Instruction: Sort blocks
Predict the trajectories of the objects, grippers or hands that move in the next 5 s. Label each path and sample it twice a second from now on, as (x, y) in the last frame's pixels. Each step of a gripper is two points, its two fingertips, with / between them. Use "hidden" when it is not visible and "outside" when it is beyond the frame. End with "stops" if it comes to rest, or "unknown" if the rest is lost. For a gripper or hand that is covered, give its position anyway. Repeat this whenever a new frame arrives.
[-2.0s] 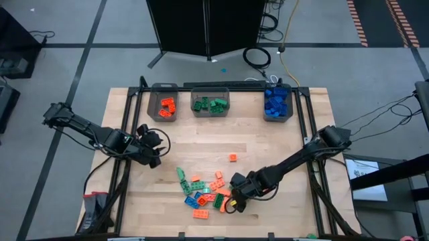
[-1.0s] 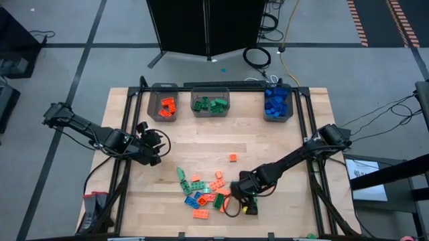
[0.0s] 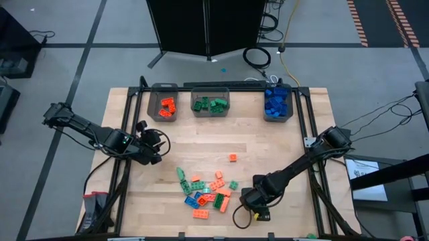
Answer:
long green brick: hidden hidden hidden (243, 181) (243, 182) hidden hidden hidden (218, 101) stops
robot's right gripper: (258, 211)/(257, 197) (251, 193)/(249, 179) (236, 181)/(233, 168) (236, 178)/(243, 169) (235, 180)/(245, 173) (241, 179)/(250, 174) (238, 170)/(241, 168) (214, 96)/(217, 95) (216, 97)/(219, 96) (206, 108)/(211, 102) (236, 176)/(232, 166)

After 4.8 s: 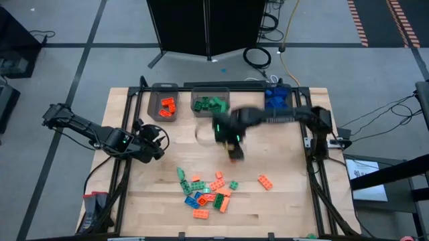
small green brick: (233, 185) (233, 185) hidden hidden hidden hidden hidden (214, 106) stops
robot's right gripper: (229, 157)/(228, 147) (234, 184)/(229, 174) (233, 193)/(226, 184) (234, 191)/(229, 182) (232, 188)/(230, 183) (217, 155)/(216, 150) (210, 93)/(212, 89) (212, 98)/(217, 91) (210, 130)/(212, 122) (230, 165)/(228, 155) (230, 164)/(230, 154)

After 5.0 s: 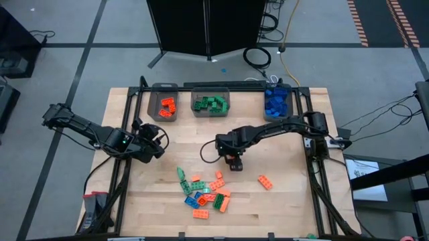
small orange brick: (231, 157) hidden hidden hidden hidden (167, 99) (167, 100) (167, 101) (167, 102) stops
robot's right gripper: (230, 164)/(230, 154) (233, 160)/(233, 155) (217, 152)/(217, 147) (187, 116)/(189, 111) (170, 94)/(172, 90) (163, 99)/(165, 96) (166, 101)/(168, 98) (164, 107)/(167, 105) (165, 104)/(167, 102) (162, 106)/(168, 102) (185, 92)/(186, 85)

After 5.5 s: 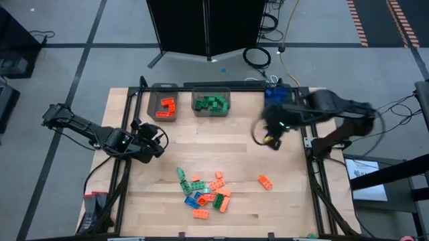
long orange brick: (265, 181) (265, 181) (264, 181) hidden hidden hidden (206, 118) (175, 102) (166, 104) stops
robot's right gripper: (261, 127)/(263, 124) (273, 172)/(273, 172) (265, 181)/(270, 176) (259, 187)/(268, 178) (266, 189)/(270, 185) (248, 172)/(251, 168) (207, 121)/(211, 117) (175, 107)/(178, 103) (164, 108)/(166, 105) (165, 106)/(167, 103) (166, 105)/(169, 102)

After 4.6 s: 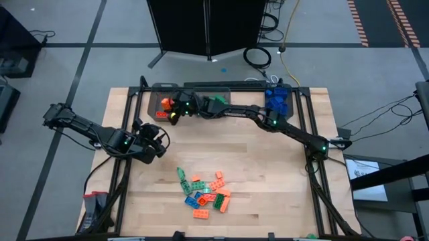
small orange brick: (219, 175) (219, 175) (219, 175) (219, 175) (219, 175) hidden hidden hidden hidden (182, 144) (180, 139)
robot's right gripper: (165, 108)/(168, 105) (165, 106)/(169, 102) (161, 105)/(166, 97) (213, 126)/(212, 116) (221, 162)/(223, 153) (216, 168)/(220, 159) (214, 171)/(220, 163) (213, 174)/(220, 167) (215, 177)/(222, 171) (217, 170)/(217, 170) (213, 170)/(213, 169)

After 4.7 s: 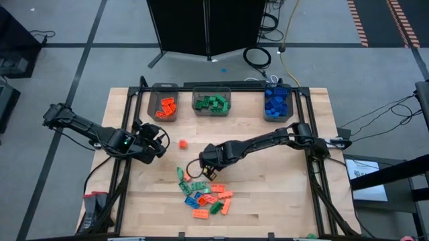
small orange brick: (182, 144) (178, 135) (173, 126) stops
long orange brick: (225, 195) (225, 195) (225, 195) (225, 195) (224, 195) (223, 194) (223, 191) hidden (202, 120) (170, 101) (168, 101)
long orange brick: (226, 206) (226, 206) (226, 206) (225, 206) (224, 207) (228, 210) (244, 220) (246, 221) stops
robot's right gripper: (215, 164)/(215, 164) (222, 175)/(222, 175) (229, 203)/(228, 196) (229, 201)/(228, 191) (227, 200)/(226, 191) (227, 197)/(227, 193) (229, 192)/(229, 192) (233, 165)/(233, 165) (205, 115)/(205, 115) (167, 105)/(167, 105) (166, 105)/(166, 105)

